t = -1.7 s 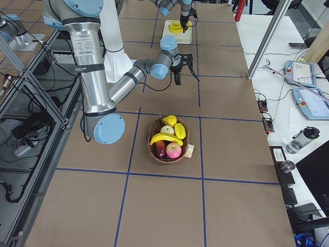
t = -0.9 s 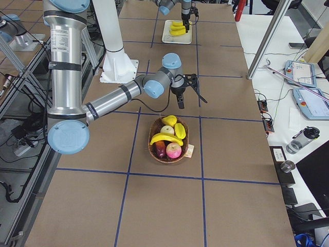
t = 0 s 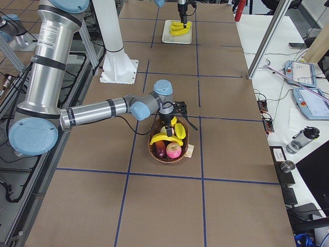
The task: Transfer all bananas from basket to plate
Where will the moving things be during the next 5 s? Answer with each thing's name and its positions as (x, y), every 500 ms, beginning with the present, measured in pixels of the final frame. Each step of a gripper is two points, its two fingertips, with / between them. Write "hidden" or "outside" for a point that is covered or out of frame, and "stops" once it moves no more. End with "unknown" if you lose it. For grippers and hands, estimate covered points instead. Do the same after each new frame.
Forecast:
yellow banana: (167, 138) (167, 138) (167, 139) (168, 138) (175, 128) (183, 118) (187, 98) (188, 70) (186, 51) (180, 47) (180, 46)
robot's left gripper: (182, 23)/(185, 28) (182, 24)/(185, 28) (182, 24)/(185, 29) (182, 25)/(185, 29) (181, 26)/(184, 31) (180, 28)/(183, 32) (181, 32)/(185, 34) (184, 38)/(189, 35) (184, 37)/(191, 34) (185, 38)/(192, 34) (179, 45)/(187, 41)
robot's right gripper: (167, 123)/(169, 136) (160, 128)/(163, 140) (158, 132)/(160, 144) (160, 137)/(161, 143) (167, 140)/(168, 146) (173, 123)/(175, 130) (185, 87)/(186, 94) (185, 58)/(186, 64) (175, 44)/(175, 51) (169, 41)/(169, 47) (168, 39)/(168, 45)

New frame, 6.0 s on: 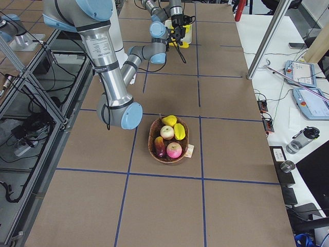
yellow banana: (178, 44) (181, 39) (184, 34) (184, 32) (181, 35) (178, 37) stops
robot's left gripper: (179, 47)/(181, 46) (182, 45)/(185, 44) (188, 38)/(189, 38) (184, 34)/(185, 35) (181, 36)/(182, 37) (179, 35)/(181, 38) (182, 23)/(184, 27) (186, 3)/(186, 8) outside outside outside
robot's right gripper: (168, 39)/(168, 47) (168, 35)/(168, 48) (176, 40)/(176, 54) (183, 56)/(184, 68) (188, 66)/(190, 78) (192, 70)/(194, 82) (196, 80)/(200, 92) (200, 109)/(207, 123) (190, 147)/(195, 165) (185, 158)/(189, 177) (182, 164)/(183, 184)

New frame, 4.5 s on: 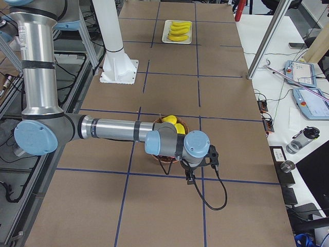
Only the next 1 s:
robot's right gripper: (185, 159)/(188, 178) (182, 164)/(183, 184) (183, 164)/(181, 184)

